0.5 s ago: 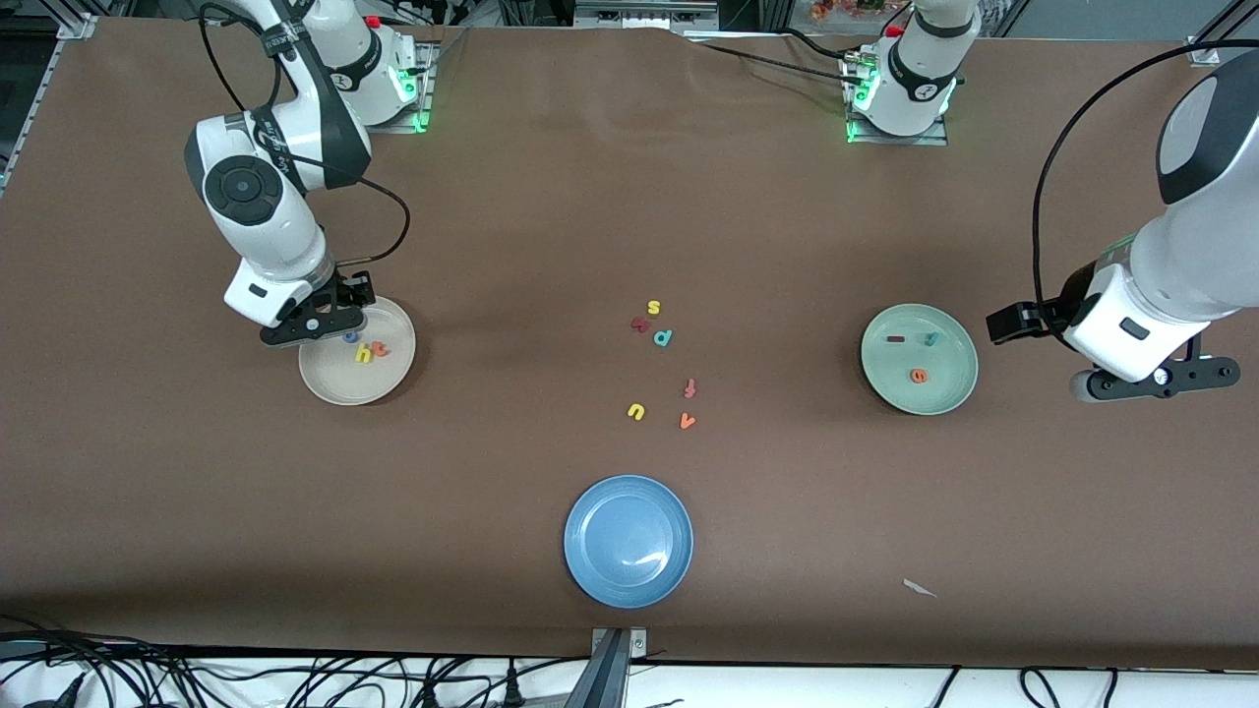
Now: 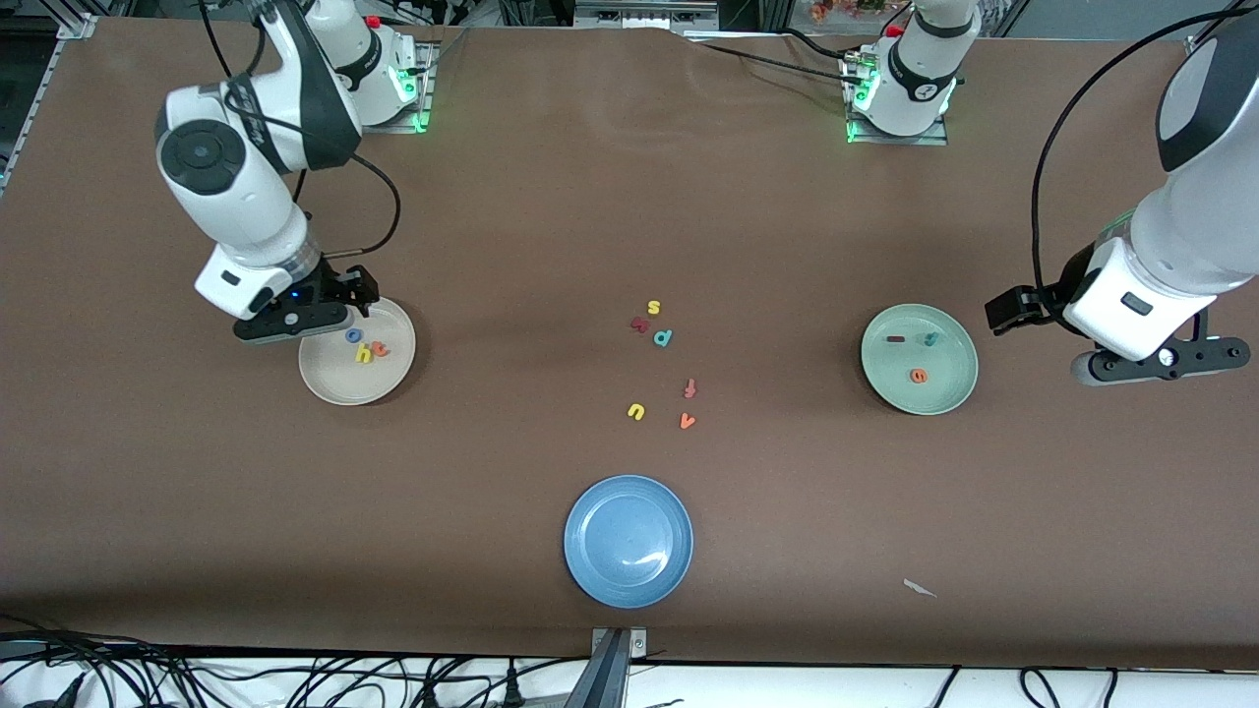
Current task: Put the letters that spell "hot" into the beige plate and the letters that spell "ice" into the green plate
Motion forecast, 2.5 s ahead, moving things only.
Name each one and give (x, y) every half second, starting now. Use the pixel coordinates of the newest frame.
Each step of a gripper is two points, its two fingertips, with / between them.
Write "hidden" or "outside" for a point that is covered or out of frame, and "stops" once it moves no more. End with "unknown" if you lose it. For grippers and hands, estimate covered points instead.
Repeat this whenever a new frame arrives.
robot's left gripper: (997, 325)/(1077, 315) (969, 321)/(1050, 312) (994, 310)/(1075, 300) (979, 294)/(1057, 285) (987, 295)/(1065, 285) (1015, 305)/(1091, 291)
robot's right gripper: (297, 324)/(361, 313) (231, 301)/(303, 286) (135, 275)/(214, 261) (107, 260)/(189, 246) stops

